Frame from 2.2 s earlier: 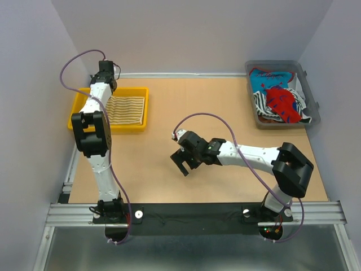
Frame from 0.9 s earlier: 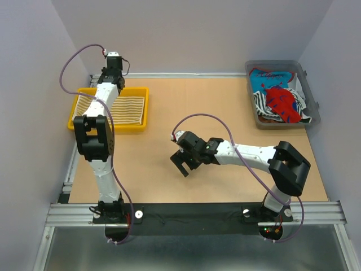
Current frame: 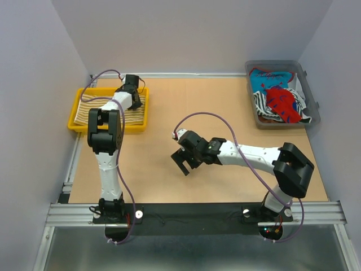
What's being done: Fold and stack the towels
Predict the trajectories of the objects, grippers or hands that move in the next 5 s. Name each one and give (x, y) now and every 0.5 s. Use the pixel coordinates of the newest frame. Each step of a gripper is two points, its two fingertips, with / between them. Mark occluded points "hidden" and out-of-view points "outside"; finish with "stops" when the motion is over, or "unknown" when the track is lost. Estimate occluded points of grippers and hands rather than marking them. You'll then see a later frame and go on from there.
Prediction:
red and blue tiger towel: (276, 95) (276, 95) (276, 95) (277, 94) (278, 90) (278, 93) (278, 99) (276, 96) (253, 99) (188, 120) (182, 126)
robot's left gripper: (134, 108)/(136, 107) (131, 108)/(138, 105) (116, 102)/(132, 97) (129, 121)/(145, 120) (130, 120)/(145, 119) (130, 120)/(146, 119) (131, 120)/(146, 119) (131, 120)/(147, 119) (131, 120)/(147, 120) (132, 120)/(148, 120) (153, 128)/(168, 127)
robot's right gripper: (183, 169)/(196, 157) (188, 155)/(203, 144) (255, 90)/(274, 94) (278, 103)/(288, 108) (288, 96)/(289, 97) (292, 78)/(292, 78) (278, 90)/(289, 94) (282, 99)/(282, 99) (255, 52)/(255, 52) (200, 134)/(206, 132) (209, 135)/(221, 132)

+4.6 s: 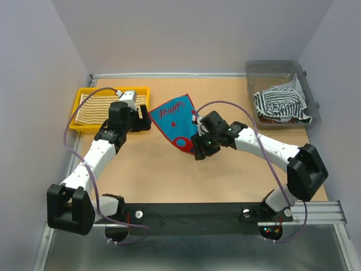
red and blue tiger towel: (180, 125) (183, 127) (184, 127) (184, 125) (184, 126) (184, 139) (183, 145) (183, 145) (183, 144) (183, 139) (181, 137)
robot's left gripper: (136, 121)/(151, 121) (160, 130)/(174, 130) (173, 130)/(185, 130) (173, 131)/(185, 131) (172, 128)/(184, 128) (167, 127)/(179, 127) (164, 121)/(178, 120) (170, 153)/(183, 154) (174, 154)/(182, 154) stops
robot's right gripper: (197, 157)/(205, 152) (218, 134)/(228, 133) (214, 157)/(223, 156) (205, 154)/(212, 153) (212, 141)/(212, 141) (198, 207)/(201, 203) (212, 157)/(220, 155) (209, 174)/(216, 174) (202, 172)/(208, 172) (204, 168)/(204, 168) (178, 164)/(181, 163)

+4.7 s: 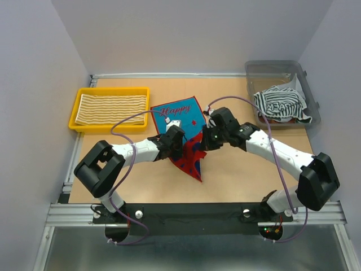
red and blue tiger towel: (183, 135) (180, 138) (177, 141) (174, 141) (172, 143) (172, 143) (172, 143) (172, 144) (177, 146) (184, 148) (190, 150)
robot's left gripper: (175, 153)/(181, 153) (174, 153)/(180, 153) (171, 154)/(177, 154) (158, 150)/(167, 149) (136, 132)/(146, 131) (132, 133)/(144, 131) (131, 132)/(144, 131) (132, 133)/(144, 131) (132, 133)/(145, 131) (137, 135)/(149, 134) (159, 127)/(171, 127)
robot's right gripper: (198, 150)/(198, 150) (192, 164)/(196, 163) (198, 166)/(203, 165) (179, 158)/(184, 158) (167, 148)/(172, 148) (175, 150)/(183, 150) (173, 149)/(180, 150) (173, 148)/(173, 148) (195, 146)/(195, 146) (229, 153)/(233, 152) (203, 132)/(209, 130)

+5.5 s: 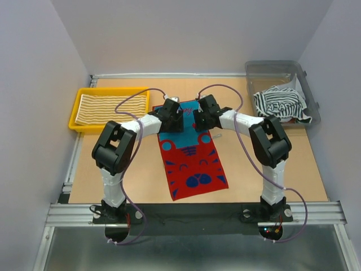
red and blue tiger towel: (190, 151) (197, 154) stops
robot's left gripper: (172, 130)/(182, 130) (180, 134)/(193, 135) (163, 94)/(178, 97) (163, 102)/(176, 106) (165, 105)/(177, 109) (166, 107)/(177, 110) (166, 107)/(175, 108) (167, 109)/(173, 110) (163, 111)/(172, 112) (163, 105)/(172, 105) (163, 110)/(171, 110)
robot's right gripper: (197, 129)/(203, 128) (217, 136)/(223, 135) (217, 106)/(225, 104) (211, 108)/(217, 106) (210, 109)/(215, 107) (211, 108)/(211, 108) stops

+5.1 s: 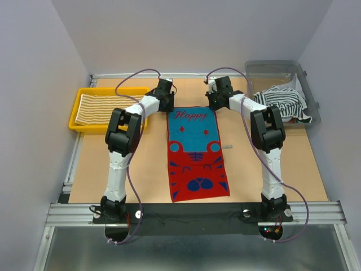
red and blue tiger towel: (196, 154) (196, 154) (196, 153) (191, 121) (192, 132) (192, 137) (192, 141) stops
robot's left gripper: (164, 110)/(171, 110) (169, 109)/(170, 110) (170, 107)/(170, 107) (170, 74)/(170, 74) (169, 98)/(169, 98) (167, 120)/(167, 120) (166, 129)/(166, 129) (166, 141)/(166, 141) (168, 149)/(168, 149) (166, 139)/(166, 139) (164, 144)/(164, 144)
robot's right gripper: (212, 108)/(212, 108) (212, 108)/(212, 108) (213, 105)/(213, 105) (214, 79)/(214, 79) (216, 96)/(216, 96) (218, 119)/(218, 119) (218, 132)/(218, 132) (218, 141)/(218, 141) (218, 151)/(218, 151) (219, 142)/(219, 142) (218, 145)/(218, 145)

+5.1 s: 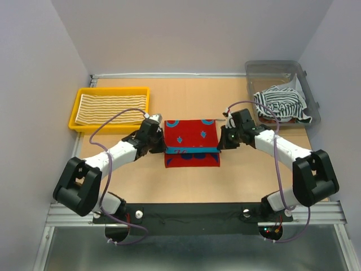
robot's left gripper: (166, 148)/(166, 148) (168, 152)/(168, 152) (167, 145)/(167, 145) (168, 151)/(168, 151) (160, 158)/(171, 157) (154, 150)/(168, 148) (165, 158)/(172, 157) (163, 154)/(172, 152) (165, 126)/(174, 125) (168, 124)/(176, 122) (170, 126)/(173, 126)
robot's right gripper: (219, 148)/(219, 148) (220, 154)/(220, 154) (221, 147)/(221, 147) (222, 154)/(222, 154) (218, 159)/(224, 159) (203, 158)/(210, 156) (209, 163)/(214, 162) (218, 146)/(222, 146) (217, 128)/(222, 129) (216, 129)/(219, 130) (215, 128)/(217, 128)

